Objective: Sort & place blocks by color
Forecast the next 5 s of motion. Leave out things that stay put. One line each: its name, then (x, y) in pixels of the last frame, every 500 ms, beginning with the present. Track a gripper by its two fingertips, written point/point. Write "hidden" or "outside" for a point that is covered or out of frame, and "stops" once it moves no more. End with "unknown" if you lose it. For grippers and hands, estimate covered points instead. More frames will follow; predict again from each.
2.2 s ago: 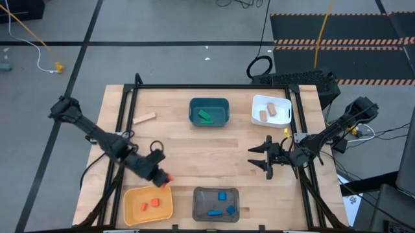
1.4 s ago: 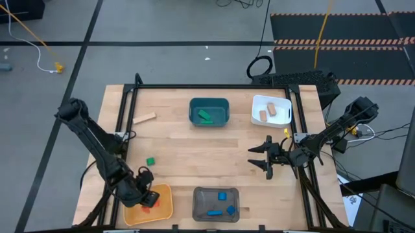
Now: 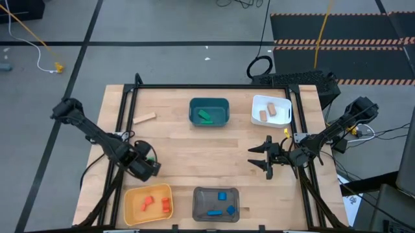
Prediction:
green cube: (150, 161) hidden hidden hidden hidden hidden hidden hidden (189, 144) (190, 132) (191, 118)
robot's left gripper: (144, 165)/(151, 167) (146, 157)/(150, 163) (146, 156)/(150, 162) (146, 155)/(152, 165) (146, 157)/(154, 162) (150, 157)/(157, 159) (150, 157)/(154, 158) (151, 154)/(155, 156) (181, 145)/(184, 147) (197, 121)/(199, 124) (192, 105)/(194, 107)

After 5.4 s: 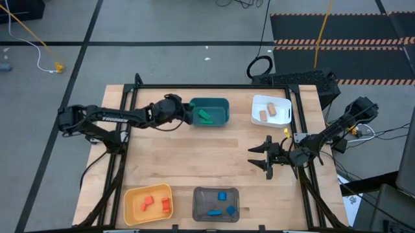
green cube: (192, 107) (206, 117) stops
long wooden block: hidden hidden hidden hidden hidden (144, 118) (144, 118) (147, 122) (153, 118) (160, 111) (186, 124)
robot's left gripper: (190, 104)/(194, 107) (193, 106)/(196, 108) (186, 112)/(191, 118) (155, 122)/(161, 127) (148, 114)/(156, 121) (146, 113)/(154, 120) (144, 115)/(152, 122) (148, 119)/(153, 122) (151, 117)/(155, 119) (168, 114)/(172, 116) (190, 119)/(191, 123)

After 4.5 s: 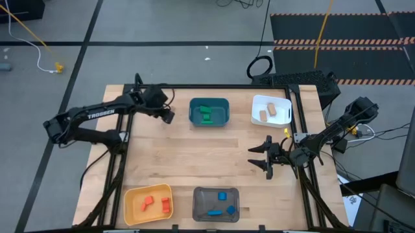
long wooden block: (160, 111) (186, 124) (201, 131) (212, 132) (215, 130) (217, 126) (217, 120) (216, 116) (216, 114) stops
robot's left gripper: (168, 114)/(172, 116) (190, 119)/(191, 123) (201, 128)/(202, 132) (214, 127)/(215, 132) (215, 126)/(216, 130) (218, 121)/(219, 126) (216, 114)/(219, 117) (215, 112)/(218, 115) (215, 110)/(218, 113) (215, 108)/(218, 111) (216, 106)/(219, 109)
robot's right gripper: (248, 160)/(248, 150) (248, 160)/(248, 150) (248, 157)/(248, 148) (249, 160)/(248, 151) (247, 146)/(246, 138) (234, 142)/(235, 135) (228, 134)/(230, 127) (226, 127)/(229, 121) (216, 129)/(220, 121) (217, 122)/(221, 115) (217, 119)/(221, 113)

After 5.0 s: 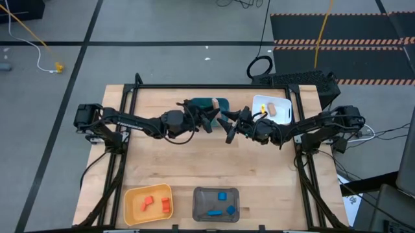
long wooden block: (217, 111) (221, 112) (224, 112) (233, 110) (252, 106) (267, 108) (267, 115) (269, 109) (269, 109) (269, 112) hidden
robot's left gripper: (216, 106)/(219, 109) (225, 108)/(228, 111) (223, 106)/(228, 110) (222, 104)/(227, 109) (217, 103)/(223, 110) (210, 103)/(215, 111) (185, 105)/(190, 113) (172, 104)/(175, 113) (170, 107)/(173, 116) (158, 105)/(161, 113) (147, 104)/(151, 112)
robot's right gripper: (217, 119)/(221, 113) (220, 115)/(223, 110) (221, 113)/(222, 111) (222, 112)/(223, 110) (248, 105)/(250, 103) (267, 110)/(269, 109) (267, 118)/(268, 116) (267, 111)/(268, 110) (267, 108)/(271, 106) (256, 111)/(261, 107) (253, 115)/(256, 110)

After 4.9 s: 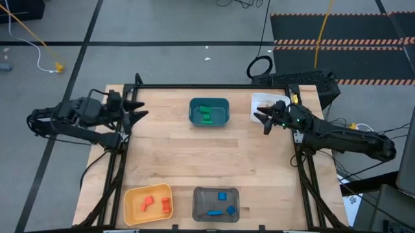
robot's left gripper: (147, 104)/(150, 111) (157, 113)/(161, 120) (168, 119)/(171, 126) (168, 123)/(170, 130) stops
robot's right gripper: (254, 112)/(257, 108) (251, 119)/(253, 114) (253, 121)/(254, 117) (252, 122)/(254, 118) stops

